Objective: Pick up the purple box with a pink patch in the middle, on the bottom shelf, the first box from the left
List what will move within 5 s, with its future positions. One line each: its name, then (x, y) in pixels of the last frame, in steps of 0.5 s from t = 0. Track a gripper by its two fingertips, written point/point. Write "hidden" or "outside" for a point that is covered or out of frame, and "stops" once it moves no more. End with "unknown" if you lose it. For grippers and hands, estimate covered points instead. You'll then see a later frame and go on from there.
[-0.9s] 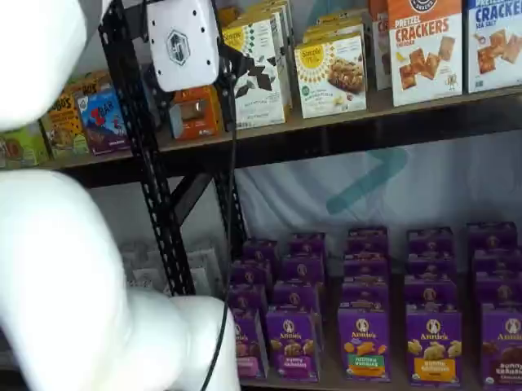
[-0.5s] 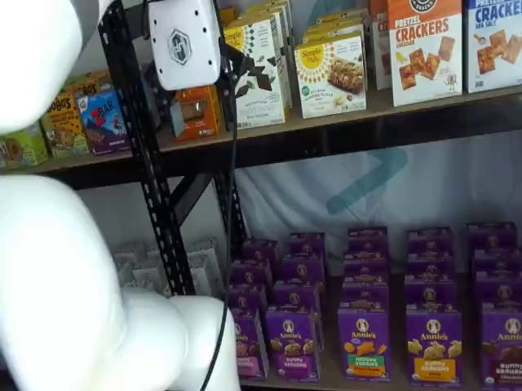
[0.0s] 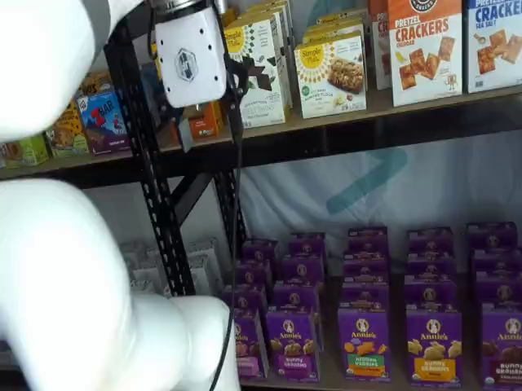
gripper: (189, 144)/(235, 137) (197, 171)/(241, 166) (207, 199)/(249, 194) (210, 234)/(250, 231) (214, 261)/(251, 260) (214, 288)/(249, 288) (207, 315)/(240, 316) (206, 325)/(239, 326) (217, 322)/(247, 323) (226, 316)/(255, 316) (231, 311)/(260, 312)

